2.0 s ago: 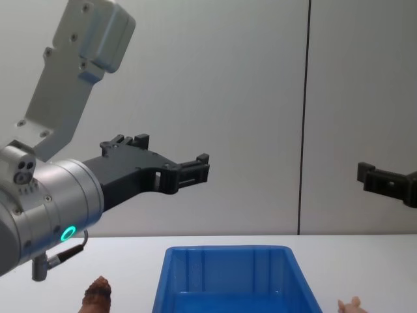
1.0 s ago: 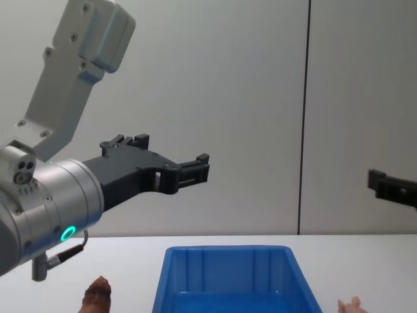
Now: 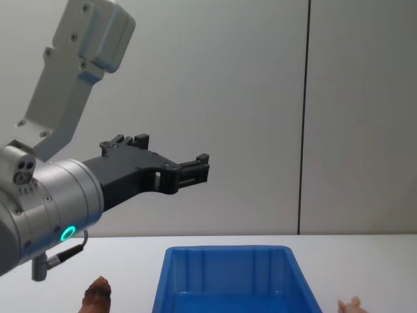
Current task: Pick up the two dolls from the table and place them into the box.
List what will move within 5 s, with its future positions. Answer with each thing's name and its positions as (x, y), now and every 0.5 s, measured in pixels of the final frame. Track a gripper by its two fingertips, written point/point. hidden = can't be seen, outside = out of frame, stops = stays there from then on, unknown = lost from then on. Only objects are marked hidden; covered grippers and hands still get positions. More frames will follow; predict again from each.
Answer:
blue toy: hidden hidden hidden hidden hidden (407, 243) (371, 214) (297, 215) hidden hidden hidden
right gripper: outside outside outside outside outside (402, 252)/(416, 243) (364, 222)/(390, 214) (291, 223)/(315, 214) (247, 241)/(278, 224) (259, 243)/(301, 221) (305, 261)/(351, 238)

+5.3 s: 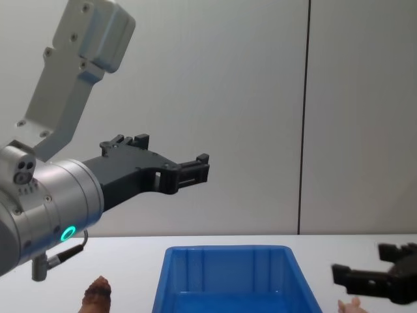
pink toy pig: (352, 308) (352, 308) (352, 308) (352, 308) (358, 292) (364, 276) (345, 217) (291, 194) (281, 297) (274, 301) (274, 301)
right gripper: (338, 274)/(385, 252) (362, 309)/(409, 288) outside outside outside (365, 289)/(393, 279) (343, 230)/(371, 220) (291, 210)/(319, 199) (262, 245)/(296, 227) (272, 244)/(317, 222) (328, 235)/(375, 217)

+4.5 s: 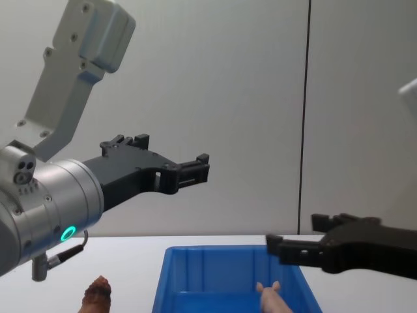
brown toy lion: (96, 299) (96, 299) (96, 299) (96, 299) (96, 299) (96, 299) (96, 299) (96, 299) (98, 299) (98, 293) (116, 285)
left gripper: (143, 140)/(203, 160) (143, 140)/(203, 160) (126, 152)/(187, 172) (96, 179)/(158, 200) (60, 227)/(124, 247) (50, 268)/(112, 288) (51, 297)/(112, 310) outside outside outside (81, 285)/(112, 294)
right gripper: (272, 244)/(317, 222) (328, 235)/(375, 217) (348, 235)/(394, 216) (361, 234)/(407, 216) stops

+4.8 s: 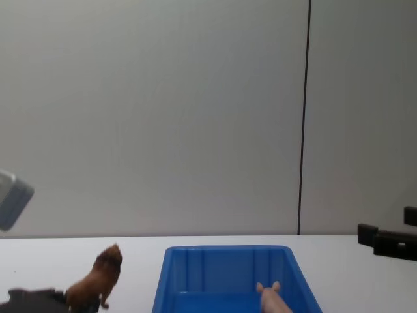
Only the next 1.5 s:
brown toy lion: (96, 282) (146, 288) (195, 293) (244, 299)
left gripper: (65, 297)/(94, 305) (104, 266)/(139, 278) (144, 235)/(184, 252) (183, 204)/(229, 225)

